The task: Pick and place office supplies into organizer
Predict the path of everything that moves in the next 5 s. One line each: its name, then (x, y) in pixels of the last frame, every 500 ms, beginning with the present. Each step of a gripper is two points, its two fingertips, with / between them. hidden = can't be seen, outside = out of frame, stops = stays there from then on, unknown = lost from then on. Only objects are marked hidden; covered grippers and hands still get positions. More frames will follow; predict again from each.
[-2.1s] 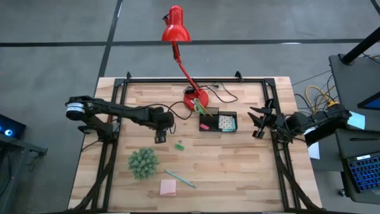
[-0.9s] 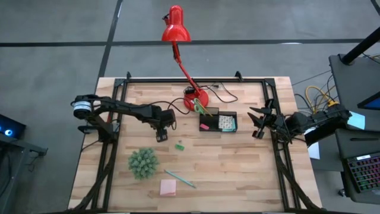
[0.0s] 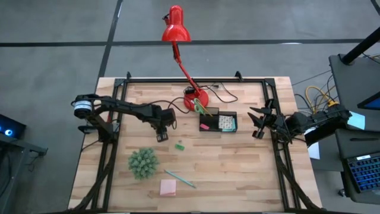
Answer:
robot's left gripper: (164, 127)/(164, 130) (164, 128)/(164, 129) (164, 127)/(164, 128) (169, 125)/(169, 126) (186, 122)/(187, 123) (198, 120)/(198, 122) (206, 122)/(206, 123) stops

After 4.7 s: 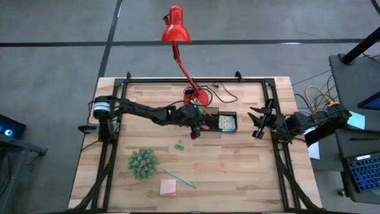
robot's left gripper: (204, 122)/(205, 123) (205, 121)/(205, 123) (205, 121)/(205, 124) (195, 123)/(196, 126) (183, 130)/(184, 133) (179, 136)/(181, 138) (183, 138)/(184, 141) stops

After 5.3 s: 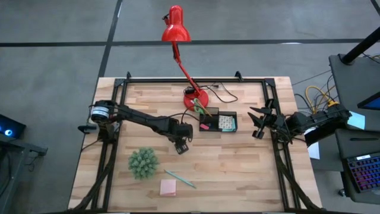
robot's left gripper: (180, 138)/(183, 143) (179, 138)/(182, 143) (180, 138)/(181, 140) (178, 140)/(179, 141) (178, 140)/(178, 140) (183, 138)/(183, 139) (201, 132)/(201, 133) (203, 124)/(203, 124) (206, 126)/(206, 126) stops

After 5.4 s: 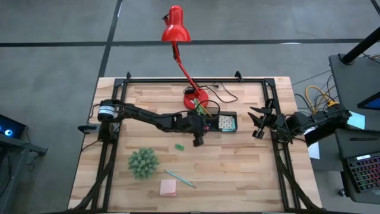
robot's left gripper: (207, 126)/(208, 131) (191, 133)/(191, 138) (184, 144)/(182, 149) (182, 144)/(180, 152) (181, 143)/(179, 150) (180, 146)/(179, 151) (180, 148)/(179, 149) (180, 147)/(180, 149) (184, 145)/(184, 147) (191, 140)/(191, 142) (205, 131)/(205, 133)

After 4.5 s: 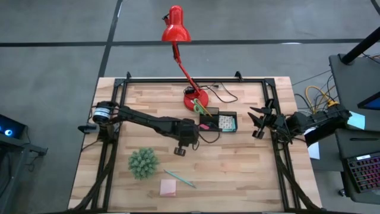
robot's left gripper: (191, 140)/(191, 142) (205, 131)/(205, 133) (206, 124)/(206, 126) (206, 124)/(206, 125) (207, 122)/(206, 123) (206, 120)/(206, 122) (206, 118)/(206, 125) (200, 131)/(198, 138) (189, 156)/(187, 163) (184, 169)/(183, 176) (183, 175)/(180, 182)

